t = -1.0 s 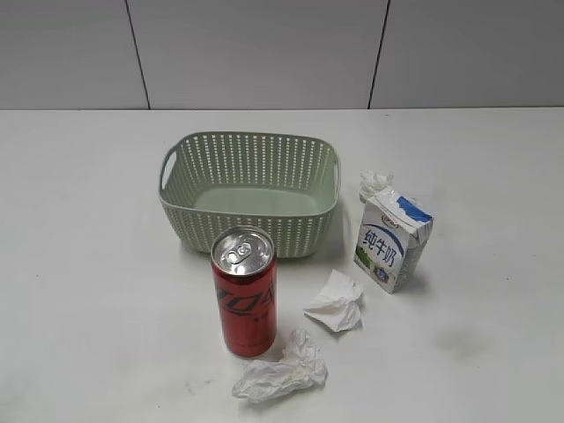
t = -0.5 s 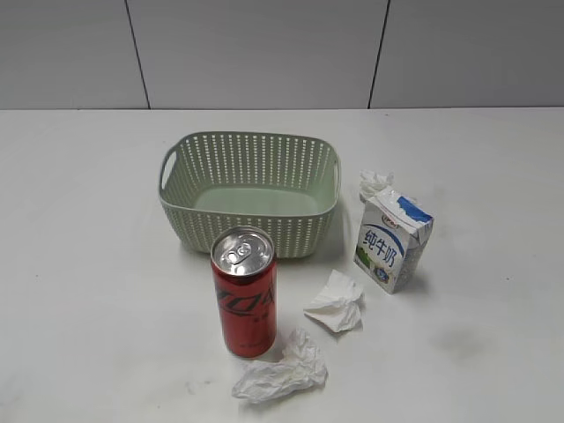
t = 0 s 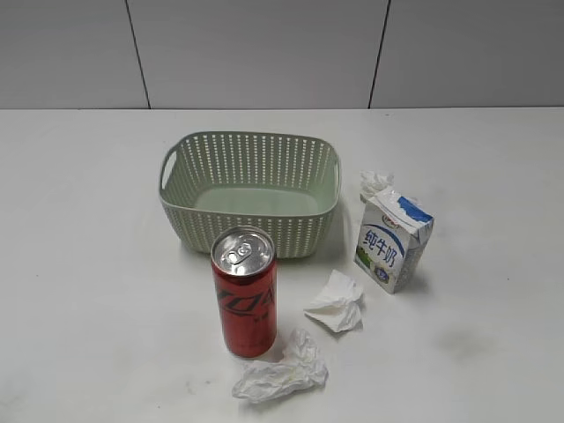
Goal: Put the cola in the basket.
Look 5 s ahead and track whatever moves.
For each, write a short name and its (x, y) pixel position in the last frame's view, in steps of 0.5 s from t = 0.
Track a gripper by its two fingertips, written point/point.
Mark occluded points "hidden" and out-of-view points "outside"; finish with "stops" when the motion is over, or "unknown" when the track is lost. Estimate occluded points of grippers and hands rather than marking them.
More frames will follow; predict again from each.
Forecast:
red cola can: (245, 292) (245, 292) (245, 292) (245, 292) (245, 292) (245, 292) (247, 283) (255, 249) (264, 215) (263, 190) (257, 170)
robot's left gripper: outside outside outside (64, 112)/(111, 141) (202, 209)/(242, 251) (242, 231)/(285, 267) (248, 276)/(288, 317) (250, 289)/(283, 324) (252, 246)/(286, 281) (256, 92)/(296, 119) (245, 110)/(279, 133)

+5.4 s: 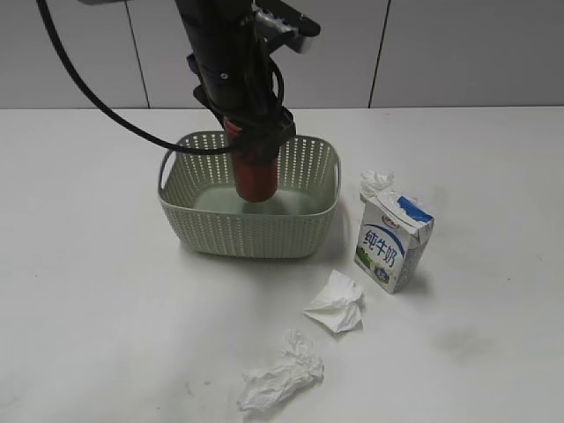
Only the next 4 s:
red cola can: (253, 152) (261, 164) (269, 164) stops
robot's left gripper: (258, 144)/(289, 167) (266, 161)/(299, 185) (258, 139)/(298, 165) (177, 58)/(219, 76) (30, 45)/(80, 43) outside/(14, 142) outside outside outside

